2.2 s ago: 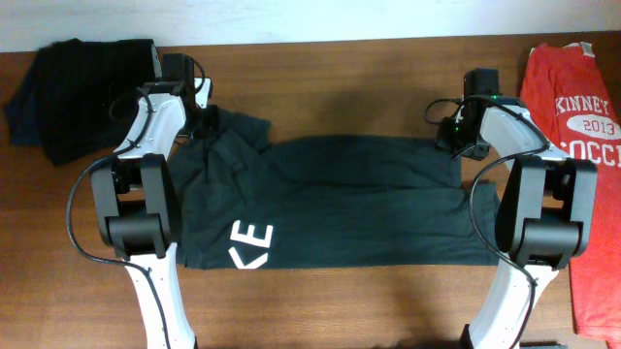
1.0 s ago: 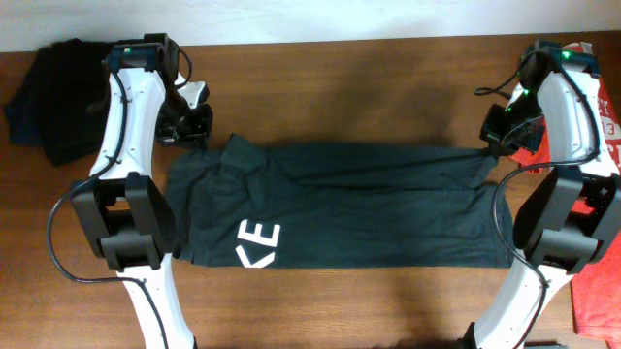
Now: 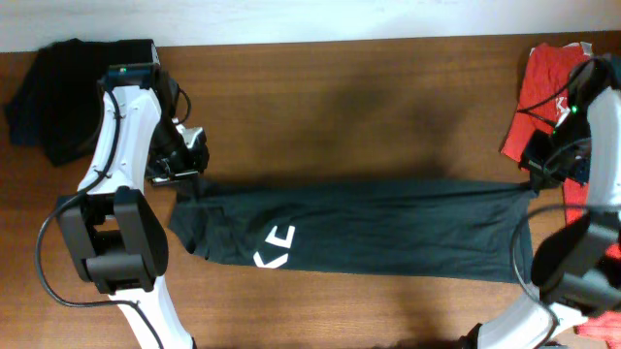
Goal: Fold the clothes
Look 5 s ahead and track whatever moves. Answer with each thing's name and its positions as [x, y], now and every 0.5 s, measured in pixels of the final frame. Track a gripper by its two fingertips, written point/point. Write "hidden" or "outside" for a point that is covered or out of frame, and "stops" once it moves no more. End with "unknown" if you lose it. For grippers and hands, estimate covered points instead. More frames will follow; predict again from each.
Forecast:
dark green T-shirt with white letters: [357, 230] [361, 237] [361, 239] [352, 240] [305, 236] [267, 233] [267, 233] [284, 230] [327, 222] [308, 223] [285, 226]
robot's left gripper: [199, 198]/[199, 198] [199, 238]/[199, 238] [189, 249]/[217, 244] [252, 228]/[252, 228] [208, 231]/[208, 231] [87, 184]/[112, 169] [102, 175]/[148, 150] [106, 174]/[152, 149] stops
robot's right gripper: [532, 190]/[532, 190] [526, 221]/[526, 221] [521, 210]/[562, 242] [483, 203]/[492, 207] [466, 197]/[488, 207] [451, 185]/[493, 204] [423, 214]/[459, 234] [400, 221]/[417, 227] [470, 192]/[470, 193] [416, 185]/[417, 185] [351, 205]/[354, 205]

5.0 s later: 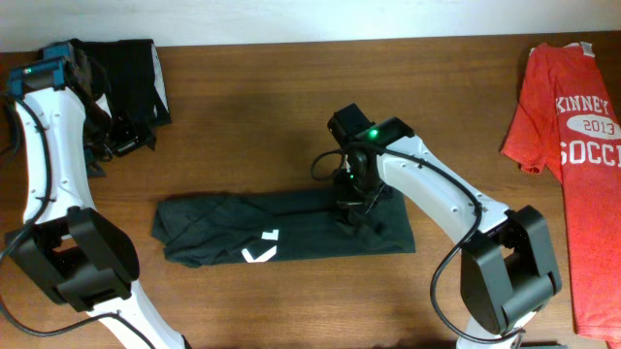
dark green T-shirt with white letters: [285, 226] [286, 226] [289, 223] [289, 224] [289, 223] [289, 223] [289, 222] [289, 222] [291, 222] [298, 221] [284, 214]
robot's left gripper: [108, 174]/[153, 149] [108, 174]/[153, 149] [108, 174]/[153, 149] [108, 174]/[153, 149] [108, 172]/[153, 147] [108, 172]/[153, 147] [108, 171]/[153, 147] [145, 198]/[181, 175] [159, 243]/[195, 220] [206, 235]/[207, 234] [165, 199]/[165, 199]
robot's right gripper: [351, 205]/[354, 205] [314, 217]/[359, 213] [351, 205]/[361, 204] [313, 208]/[322, 207] [359, 150]/[373, 150] [330, 202]/[331, 202] [355, 166]/[363, 167] [465, 113]/[505, 135] [481, 121]/[520, 146] stops

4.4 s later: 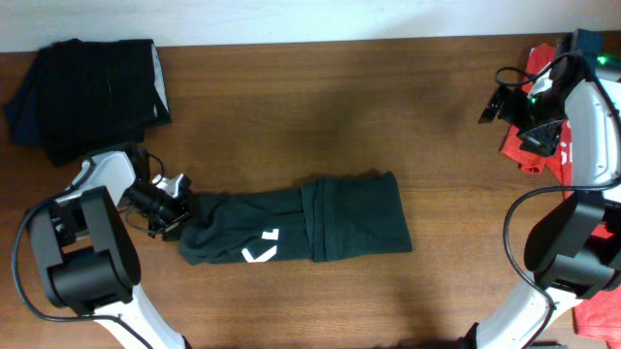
dark green T-shirt with white letters: [301, 222] [287, 215] [273, 208] [305, 221] [306, 222] [309, 225] [307, 224] [322, 221] [326, 222] [337, 219] [343, 208]
robot's left gripper: [197, 238]/[213, 229] [176, 215]/[176, 215] [226, 174]/[227, 174] [313, 196]/[313, 197] [298, 201]/[299, 202] [306, 211]/[335, 221] [293, 188]/[325, 195] [359, 203]/[359, 203] [363, 198]/[403, 210] [336, 251]/[337, 251] [374, 216]/[385, 217]

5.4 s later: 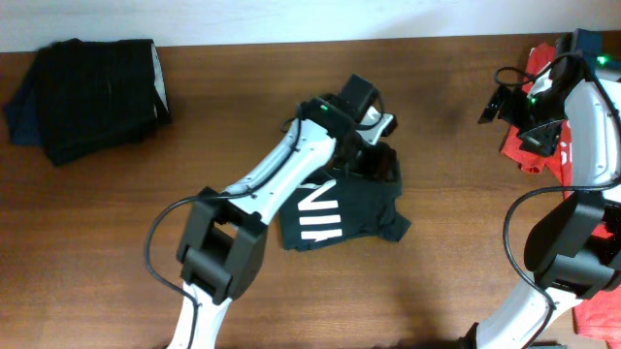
dark green T-shirt with white letters: [342, 205] [342, 205] [342, 205] [342, 205] [341, 205] [253, 118] [183, 83] [140, 87] [102, 96] [84, 101] [77, 103]
robot's left gripper: [372, 173]/[395, 178] [372, 173]/[402, 184] [243, 121]/[286, 117] [251, 200]/[289, 195] [292, 221]/[304, 219] [211, 109]/[211, 109] [123, 77]/[124, 77] [104, 71]/[104, 71] [44, 110]/[45, 109] [18, 131]/[54, 100] [73, 98]/[83, 92]

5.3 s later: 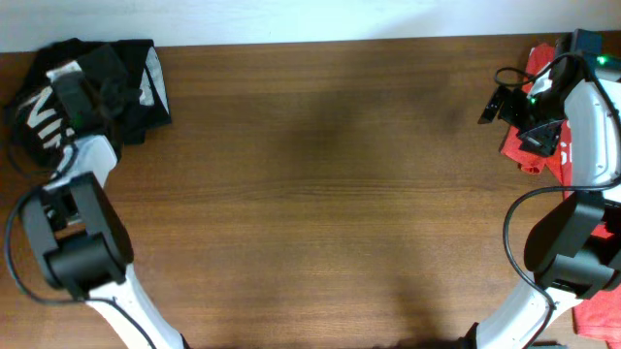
robot's left gripper: [73, 101]/[103, 85] [140, 117]/[192, 107] [188, 173]/[241, 172] [195, 198]/[245, 209] [152, 217]/[206, 218] [152, 222]/[205, 221] stops
robot's right gripper: [481, 121]/[520, 146] [481, 121]/[520, 146] [481, 121]/[520, 146] [481, 121]/[520, 146] [481, 121]/[520, 146] [481, 121]/[520, 146] [481, 121]/[520, 146] [482, 122]/[522, 146] [482, 86]/[535, 96] [441, 156]/[493, 149] [425, 216]/[475, 203]

